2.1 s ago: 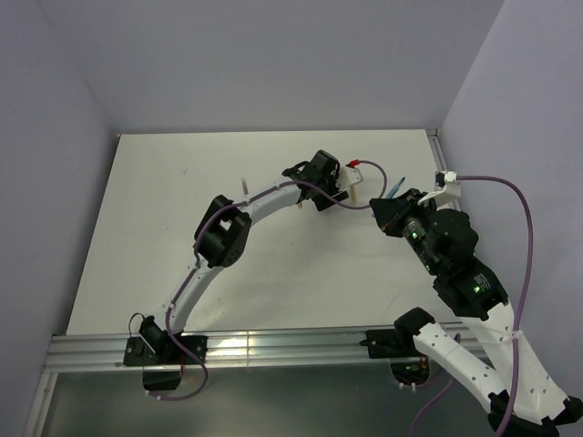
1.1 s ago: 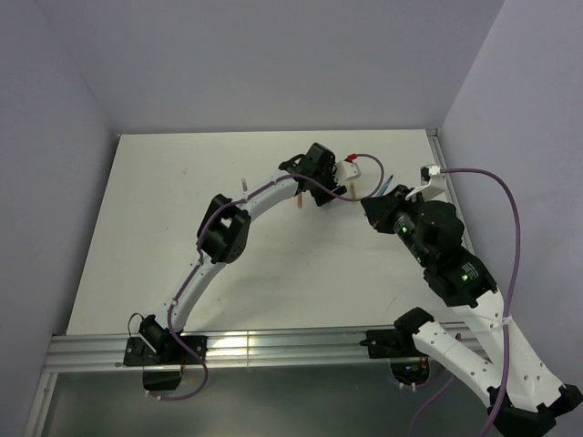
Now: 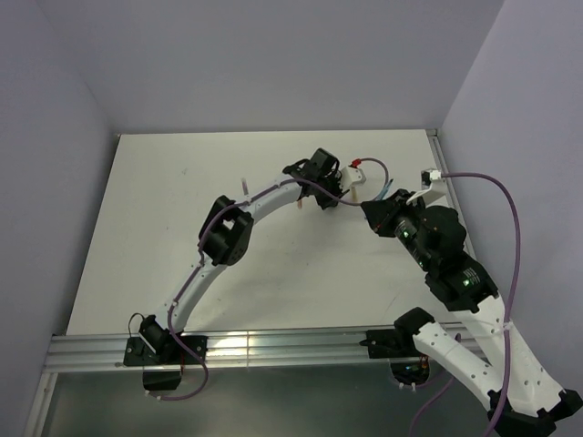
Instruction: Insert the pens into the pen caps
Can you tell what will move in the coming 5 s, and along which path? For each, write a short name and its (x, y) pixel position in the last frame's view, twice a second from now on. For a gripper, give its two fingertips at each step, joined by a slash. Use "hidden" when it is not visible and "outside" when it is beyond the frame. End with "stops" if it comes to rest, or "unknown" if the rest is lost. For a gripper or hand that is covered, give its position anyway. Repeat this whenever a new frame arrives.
blue pen: (379, 199) (382, 201) (319, 217) (287, 219) (265, 218) (263, 215) stops
clear pen cap: hidden hidden (272, 188) (261, 181) (255, 179) stops
robot's left gripper: (335, 205)/(336, 207) (325, 228)/(326, 229) (270, 185)/(271, 185) (250, 173)/(251, 173) (255, 176)/(255, 177) stops
robot's right gripper: (365, 202)/(367, 202) (366, 204)/(368, 204) (307, 227)/(308, 227) (266, 240)/(267, 239) (255, 232)/(256, 231) (253, 228)/(254, 227) stops

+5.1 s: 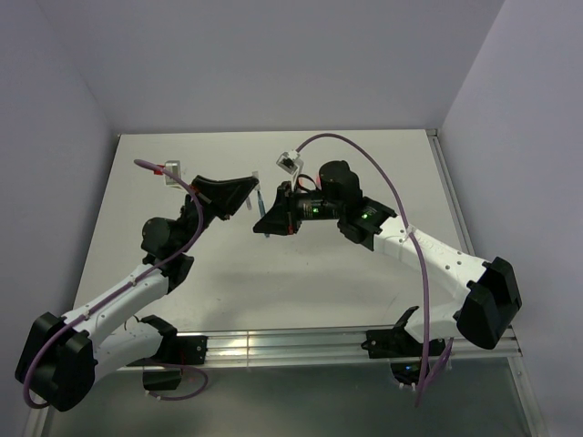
blue pen: (263, 213) (264, 213) (264, 213) (264, 213) (265, 211) (269, 210) (276, 217) (279, 216) (282, 200) stops
clear pen cap: (256, 180) (256, 180) (257, 180) (258, 179) (258, 181) (264, 185) (270, 196) (273, 196) (279, 180) stops
robot's left gripper: (255, 178)/(255, 179) (255, 178)/(255, 178) (256, 177)/(256, 177) (257, 177)/(257, 177) (258, 179)/(258, 179) (262, 180)/(262, 181) (269, 198)/(270, 198) (273, 197)/(274, 198) (279, 194)/(285, 198) (260, 170)/(273, 176) (269, 158)/(282, 163)
robot's right gripper: (254, 227)/(255, 226) (255, 226)/(256, 225) (255, 228)/(256, 227) (255, 227)/(256, 226) (256, 225)/(257, 224) (256, 223)/(257, 223) (268, 231)/(269, 230) (272, 230)/(272, 229) (272, 213)/(273, 212) (271, 212)/(272, 211) (268, 217)/(269, 216)

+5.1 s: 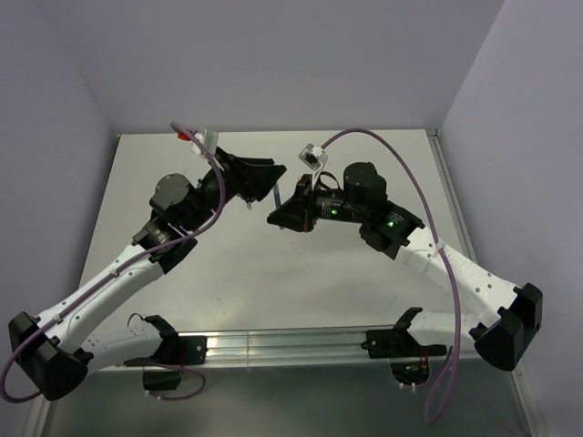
blue pen: (278, 203) (278, 204) (280, 208) (284, 211) (288, 207) (291, 204) (295, 196) (298, 184) (296, 175) (284, 180) (270, 192)
clear pen cap: (275, 182) hidden hidden hidden hidden hidden (295, 169) (296, 161) (295, 150) (286, 155) hidden
robot's left gripper: (272, 160)/(283, 165) (278, 167)/(287, 173) (284, 176)/(284, 177) (287, 184)/(287, 184) (290, 180)/(290, 180) (293, 179)/(294, 180) (293, 177)/(295, 178) (290, 186)/(298, 191) (278, 188)/(287, 196) (262, 159)/(275, 171) (272, 155)/(283, 165)
robot's right gripper: (268, 217)/(269, 216) (267, 218)/(268, 216) (271, 219)/(272, 218) (277, 224)/(278, 223) (278, 218)/(279, 217) (285, 215)/(287, 214) (284, 216)/(286, 215) (288, 202)/(289, 201) (282, 184)/(284, 183) (274, 191)/(275, 190) (260, 207)/(261, 206)

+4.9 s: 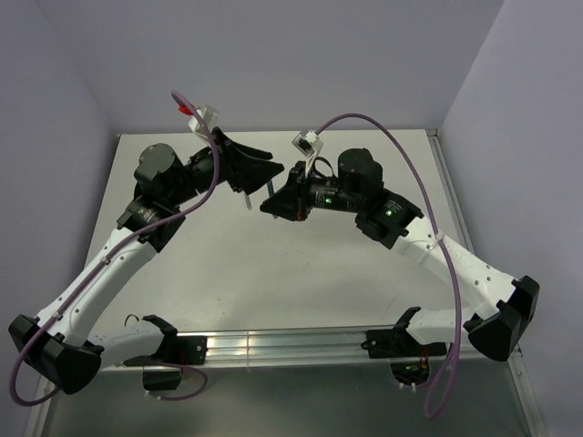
blue pen: (271, 191) (265, 194) (263, 195) (267, 198) (271, 202) (274, 204) (276, 200) (277, 200) stops
robot's left gripper: (271, 154)/(282, 165) (278, 158)/(284, 164) (283, 163)/(284, 164) (281, 171)/(283, 172) (289, 177)/(290, 179) (291, 175)/(292, 176) (291, 169)/(292, 170) (290, 172)/(292, 173) stops
robot's right gripper: (261, 206)/(262, 204) (255, 209)/(256, 208) (253, 210)/(255, 208) (256, 215)/(257, 213) (266, 220)/(267, 219) (268, 217)/(270, 216) (270, 211)/(272, 210) (272, 212)/(274, 210) (271, 209)/(274, 207) stops

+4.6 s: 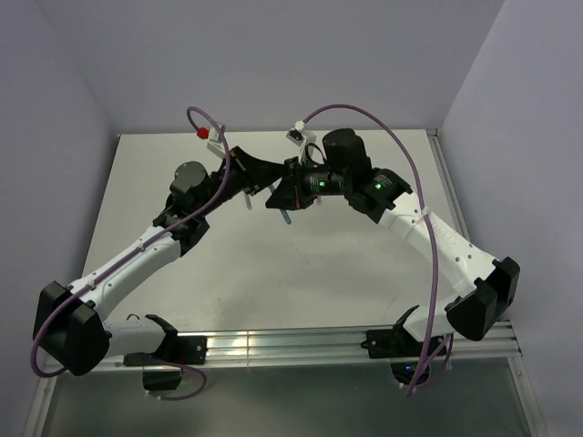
blue pen: (278, 199) (281, 203) (280, 209) (279, 215) (278, 217) (276, 215) (274, 213) (273, 211) (274, 211) (275, 213) (274, 222)
robot's left gripper: (288, 169)/(289, 169) (293, 176)/(294, 175) (293, 189)/(294, 187) (292, 194)/(293, 193) (289, 196)/(290, 194) stops
robot's right gripper: (267, 201)/(269, 200) (272, 205)/(274, 205) (273, 204)/(277, 203) (272, 208)/(279, 206) (277, 223)/(285, 220) (272, 239)/(279, 236) (268, 240)/(273, 238) (269, 243)/(273, 242) (269, 242)/(272, 242) (268, 243)/(268, 243) (267, 246)/(268, 246)

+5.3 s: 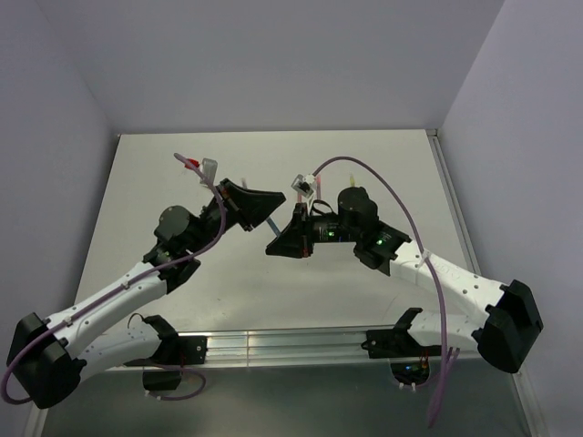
blue pen: (272, 225) (276, 226) (277, 219) (276, 216) (276, 215) (275, 213) (275, 213) (271, 206) (274, 203) (279, 201) (270, 189)
robot's left gripper: (284, 197)/(285, 198) (288, 198)/(289, 200) (291, 187)/(293, 189) (292, 184)/(293, 186) (291, 189)/(293, 191) (290, 188)/(292, 190) (290, 188)/(291, 190) (279, 177)/(281, 178) (286, 173)/(288, 173) (292, 172)/(294, 172) (278, 159)/(281, 159)
robot's right gripper: (267, 246)/(267, 245) (268, 246)/(269, 244) (267, 237)/(268, 235) (267, 234)/(268, 231) (269, 236)/(271, 233) (269, 234)/(271, 230) (269, 233)/(272, 229) (264, 224)/(266, 221) (263, 215)/(264, 211) (265, 218)/(270, 207) (279, 228)/(288, 217)

